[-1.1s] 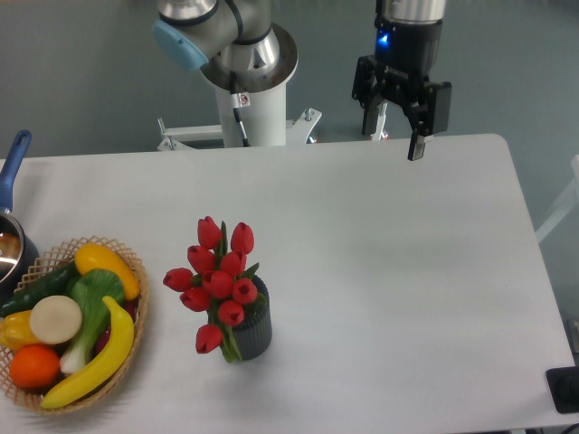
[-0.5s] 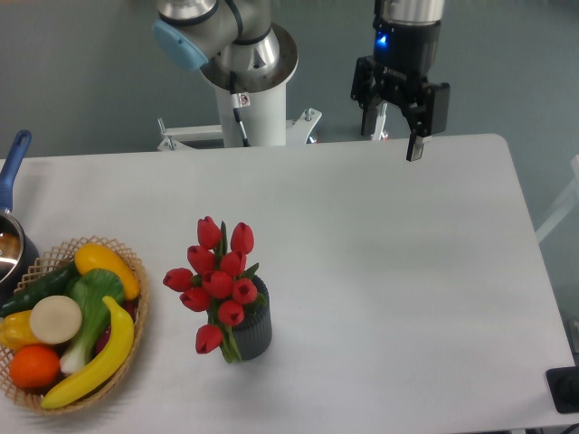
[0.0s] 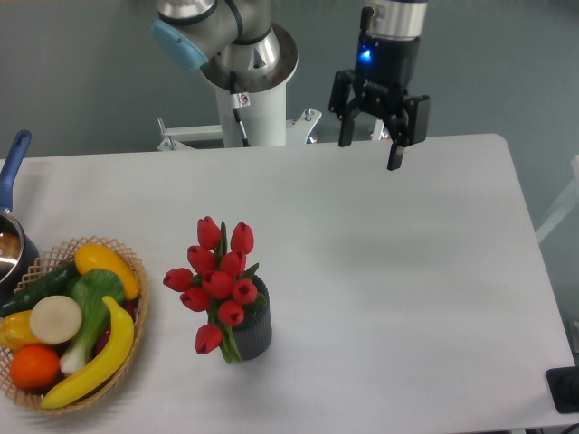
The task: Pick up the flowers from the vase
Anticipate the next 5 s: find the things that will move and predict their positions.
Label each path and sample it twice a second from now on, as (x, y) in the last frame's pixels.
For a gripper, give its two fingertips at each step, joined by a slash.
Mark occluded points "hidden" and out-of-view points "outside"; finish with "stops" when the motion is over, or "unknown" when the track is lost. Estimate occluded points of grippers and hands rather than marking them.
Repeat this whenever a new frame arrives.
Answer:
gripper: (390, 166)/(345, 145) (365, 184)/(315, 164) (322, 206)/(277, 180) (293, 238)/(249, 206) (289, 273)/(245, 237) (268, 287)/(228, 247) (254, 292)/(216, 251) (253, 295)/(216, 255) (253, 296)/(215, 255) (256, 305)/(217, 263) (254, 308)/(216, 266)

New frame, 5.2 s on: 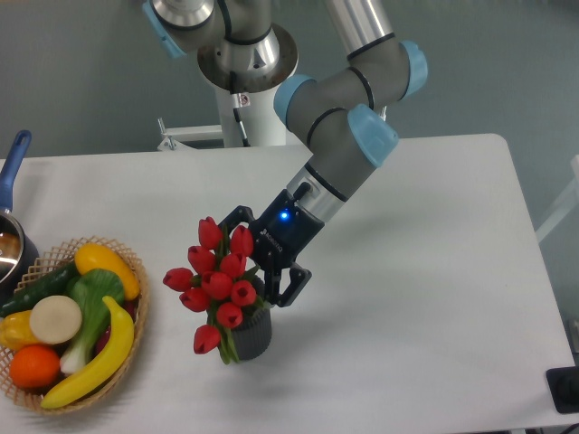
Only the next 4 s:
red tulip bouquet: (218, 286) (212, 285) (208, 285) (209, 285) (216, 274) (221, 255) (240, 233) (267, 209) (284, 193)
gripper: (249, 313)/(212, 270) (237, 311)/(211, 280) (236, 310)/(213, 283) (234, 309)/(208, 281) (243, 300)/(215, 271) (244, 280)/(213, 251) (260, 262)/(227, 232) (268, 246)/(235, 214) (316, 219)/(280, 184)

